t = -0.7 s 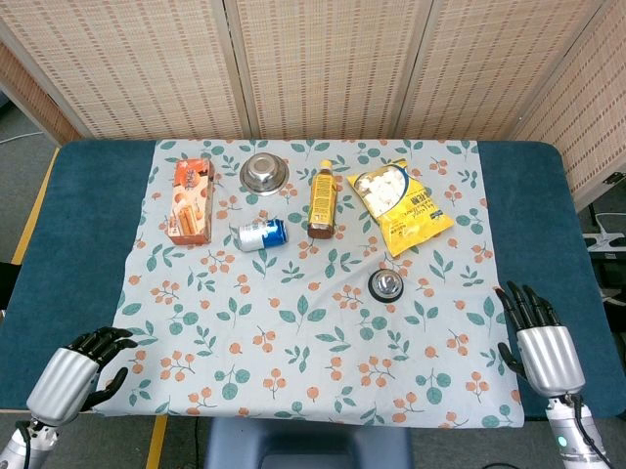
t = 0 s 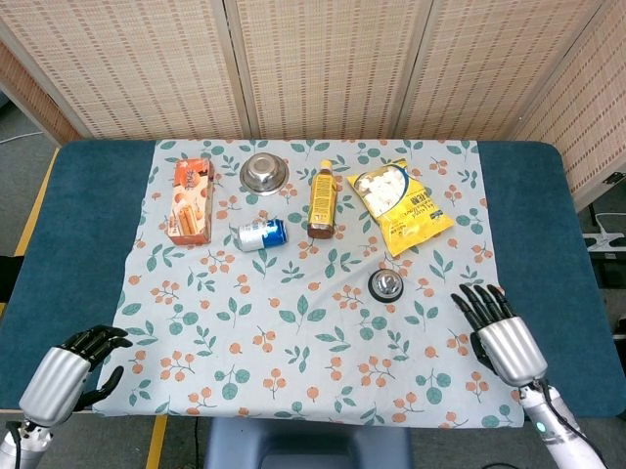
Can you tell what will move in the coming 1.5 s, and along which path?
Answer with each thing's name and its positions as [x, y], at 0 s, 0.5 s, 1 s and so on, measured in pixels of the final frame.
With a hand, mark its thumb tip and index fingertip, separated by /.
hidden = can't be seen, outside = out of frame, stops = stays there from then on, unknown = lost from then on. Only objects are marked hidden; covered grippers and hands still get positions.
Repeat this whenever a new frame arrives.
right robot hand: [472, 334]/[453, 295] [416, 299]/[394, 269] [391, 295]/[370, 263] [403, 295]/[381, 262]

